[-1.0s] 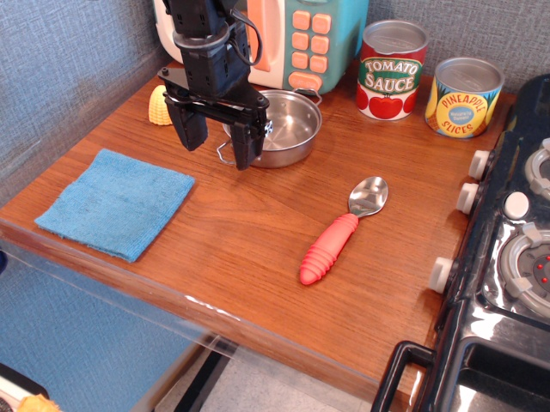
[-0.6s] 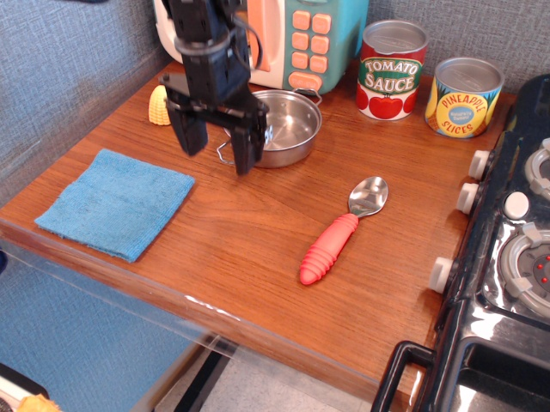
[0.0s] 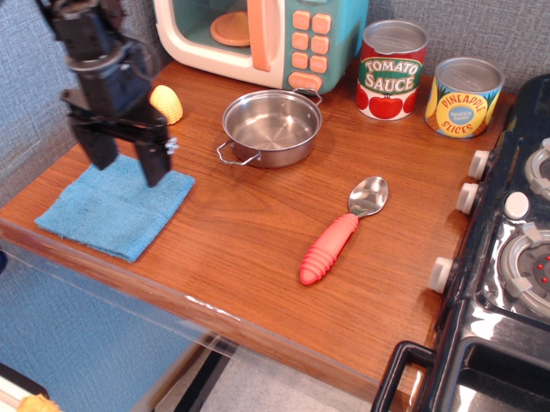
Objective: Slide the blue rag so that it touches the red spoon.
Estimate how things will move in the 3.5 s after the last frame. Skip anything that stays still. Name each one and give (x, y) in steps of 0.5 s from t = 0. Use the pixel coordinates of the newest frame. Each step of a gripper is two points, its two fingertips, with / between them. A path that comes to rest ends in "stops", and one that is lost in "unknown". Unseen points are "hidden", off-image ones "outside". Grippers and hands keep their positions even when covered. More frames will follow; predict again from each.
blue rag: (117, 203) (117, 203) (117, 203) (138, 213) (229, 254) (249, 262) stops
black robot gripper: (103, 167)/(154, 185) (88, 190)/(134, 210) (86, 197)/(131, 217) (106, 208)/(151, 228) (196, 243)/(247, 268) (212, 242)/(266, 265) (194, 196)/(257, 219) (189, 197)/(251, 226)

